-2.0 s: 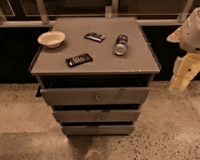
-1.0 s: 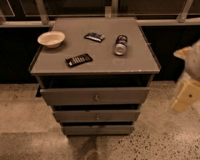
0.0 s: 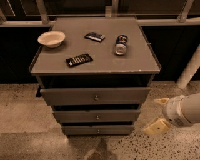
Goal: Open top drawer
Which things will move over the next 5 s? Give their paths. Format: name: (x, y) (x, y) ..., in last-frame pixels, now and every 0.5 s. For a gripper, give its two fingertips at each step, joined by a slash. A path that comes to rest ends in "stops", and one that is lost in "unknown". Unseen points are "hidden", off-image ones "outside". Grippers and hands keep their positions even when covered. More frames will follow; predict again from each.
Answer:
robot gripper: (155, 101)/(143, 131) (152, 106)/(144, 126) (149, 110)/(146, 120) (147, 111)/(147, 114) (145, 102)/(145, 105) (140, 94)/(140, 96) (136, 90)/(136, 92) (131, 84)/(131, 86) (126, 79)/(126, 81) (124, 81)/(124, 83) (123, 81)/(123, 83)

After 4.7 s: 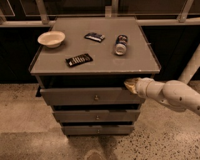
grey wooden top drawer: (95, 87) (95, 87) (95, 87) (95, 87) (95, 88) (95, 89) (95, 90) (95, 90) (95, 90) (95, 92) (95, 93)
robot gripper: (124, 82)/(124, 83) (122, 81)/(122, 83) (120, 80)/(120, 82) (120, 81)/(120, 83) (121, 82)/(121, 84) (123, 84)/(123, 86) (124, 83)/(124, 85) (124, 82)/(124, 84) (123, 84)/(123, 86) (123, 85)/(123, 87) (125, 87)/(125, 89)

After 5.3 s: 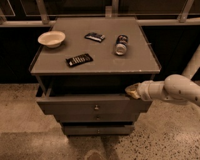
grey wooden top drawer: (95, 94) (95, 96) (95, 99) (95, 100) (95, 103) (95, 106) (95, 110) stops
robot gripper: (125, 89)/(125, 91) (126, 92)/(126, 94) (126, 94)/(126, 96) (128, 98)/(128, 100) (129, 102)/(129, 104) (130, 104)/(130, 107) (132, 109)/(133, 111) (135, 102)/(135, 104) (136, 100)/(136, 102) (137, 97)/(134, 107) (144, 87)/(133, 120)

